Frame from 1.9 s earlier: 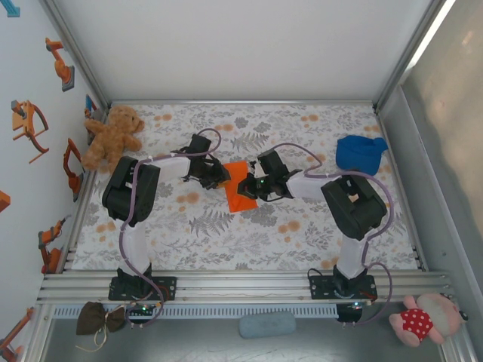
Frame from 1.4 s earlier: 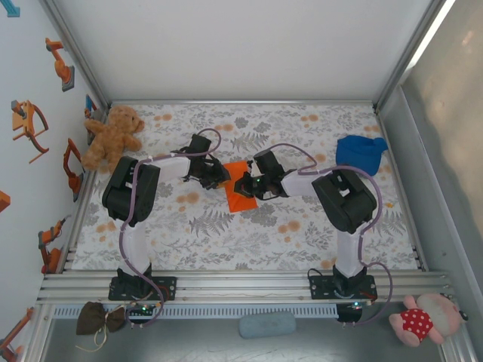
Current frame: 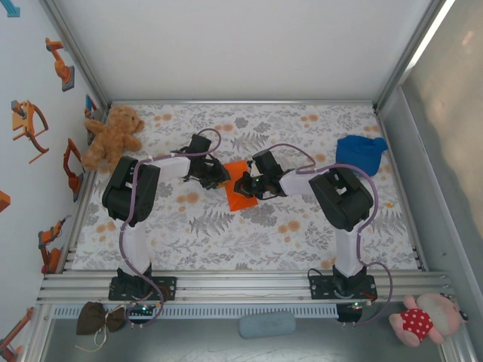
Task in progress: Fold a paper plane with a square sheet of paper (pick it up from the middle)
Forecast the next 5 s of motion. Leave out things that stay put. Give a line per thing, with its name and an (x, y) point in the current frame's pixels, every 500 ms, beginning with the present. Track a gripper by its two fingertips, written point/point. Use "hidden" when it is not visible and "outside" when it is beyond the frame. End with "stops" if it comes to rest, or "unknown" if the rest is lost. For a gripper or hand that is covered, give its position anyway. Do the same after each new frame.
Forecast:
robot's left gripper: (227, 183)/(231, 181) (227, 183)/(231, 181) (227, 183)/(231, 181) (227, 183)/(231, 181) (220, 176)/(223, 174) (216, 176)/(220, 174) (230, 187)/(230, 186) (230, 190)/(230, 190) stops
robot's right gripper: (233, 190)/(233, 190) (234, 191)/(234, 191) (233, 192)/(233, 192) (233, 192)/(233, 192) (229, 189)/(234, 192) (230, 189)/(234, 192) (235, 192)/(235, 192) (234, 192)/(235, 192) (235, 190)/(236, 190) (241, 188)/(241, 188) (255, 179)/(255, 179)

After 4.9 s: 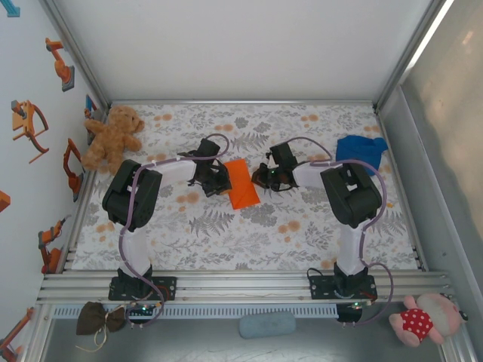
robot's left gripper: (229, 191)/(230, 191) (230, 191)/(230, 190) (231, 190)/(231, 190) (235, 185)/(236, 185) (241, 200)/(242, 200) (239, 202)/(241, 202) (238, 202)/(239, 201) (239, 201)/(240, 201) (240, 199)/(241, 198) (239, 201)/(240, 201) (238, 203)/(238, 203)
robot's right gripper: (252, 181)/(252, 181) (248, 180)/(248, 180) (242, 189)/(242, 189) stops

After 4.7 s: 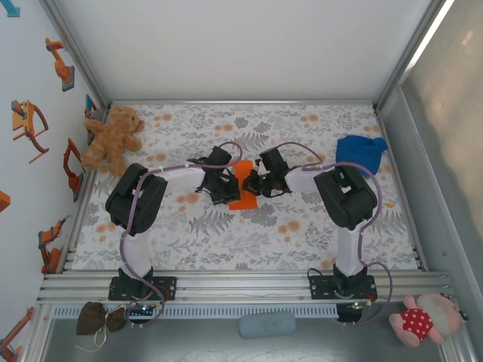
robot's left gripper: (239, 201)/(239, 201) (235, 206)/(235, 206) (225, 209)/(225, 209) (232, 203)/(232, 202) (231, 203)/(231, 203) (231, 204)/(231, 203) (230, 204)/(231, 204) (231, 194)/(235, 193) (230, 188)/(234, 186) stops
robot's right gripper: (242, 190)/(243, 190) (242, 190)/(243, 190) (242, 190)/(243, 190) (242, 189)/(242, 189) (241, 183)/(241, 183) (236, 195)/(236, 195) (250, 183)/(250, 183) (261, 175)/(263, 177) (245, 185)/(251, 189) (245, 188)/(249, 191) (241, 187)/(243, 189)

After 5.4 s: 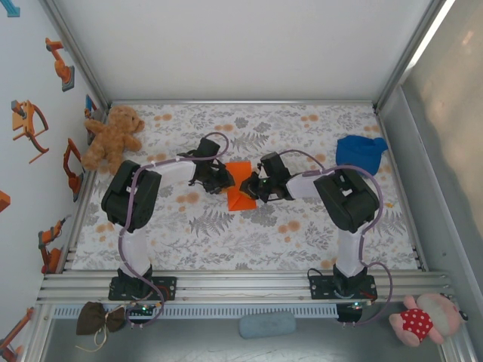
orange paper sheet: (240, 186) (235, 173) (228, 154) (226, 148) (227, 148) (228, 149) (216, 154) (200, 160) (207, 168) (214, 176) (219, 181)
robot's left gripper: (229, 189)/(234, 186) (211, 176)/(222, 169) (206, 172)/(218, 159) (218, 161)/(222, 153) (219, 161)/(221, 157) (220, 160)/(221, 159) (208, 158)/(209, 157) (194, 168)/(196, 169) (222, 181)/(224, 182) (229, 193)/(241, 198) (196, 185)/(221, 181)
robot's right gripper: (239, 190)/(240, 191) (236, 177)/(236, 177) (229, 157)/(229, 157) (227, 152)/(227, 152) (230, 150)/(230, 151) (232, 155)/(234, 158) (253, 152)/(259, 156) (291, 170)/(299, 175) (302, 182)/(311, 186) (308, 176)/(317, 180) (265, 178)/(274, 180)

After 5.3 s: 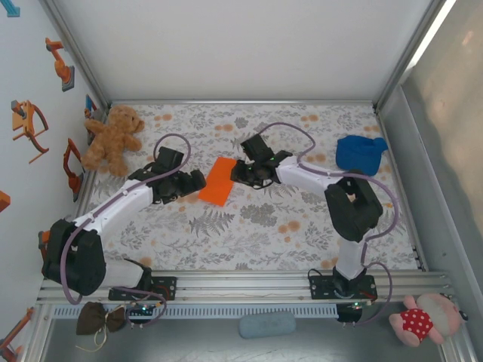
orange paper sheet: (220, 181) (219, 183) (230, 189) (239, 194) stops
robot's left gripper: (177, 192)/(200, 183) (177, 195)/(199, 184) (189, 195)/(209, 183) (218, 208)/(228, 202) (225, 205)/(232, 201) (229, 197)/(232, 196) (231, 196)/(232, 196) (234, 192)/(235, 192) (234, 194)/(235, 194) (234, 194)/(235, 194) (217, 186)/(221, 181)
robot's right gripper: (233, 178)/(238, 179) (222, 186)/(225, 187) (238, 190)/(241, 190) (244, 195)/(247, 195) (244, 195)/(246, 195) (244, 195)/(246, 195) (249, 182)/(257, 181) (237, 199)/(246, 193) (233, 208)/(242, 199) (238, 200)/(241, 198) (235, 203)/(235, 203)

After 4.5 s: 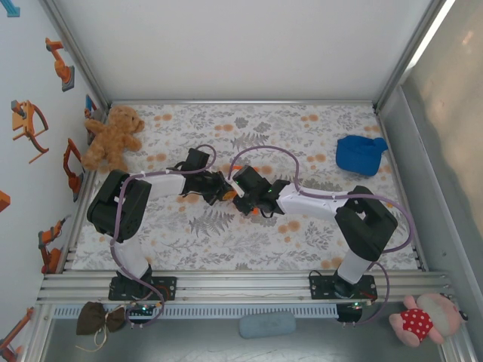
robot's left gripper: (234, 194)/(235, 194) (217, 186)/(221, 181) (232, 183)/(235, 180) (236, 185)/(239, 183) (236, 186)/(239, 184) (236, 186)/(239, 184) (237, 186)/(239, 184) (237, 186)/(239, 184) (233, 183)/(237, 181) (230, 193)/(233, 191) (237, 197)/(239, 196)
robot's right gripper: (238, 200)/(241, 198) (235, 203)/(235, 203) (235, 212)/(235, 212) (241, 206)/(242, 206) (247, 204)/(247, 204) stops

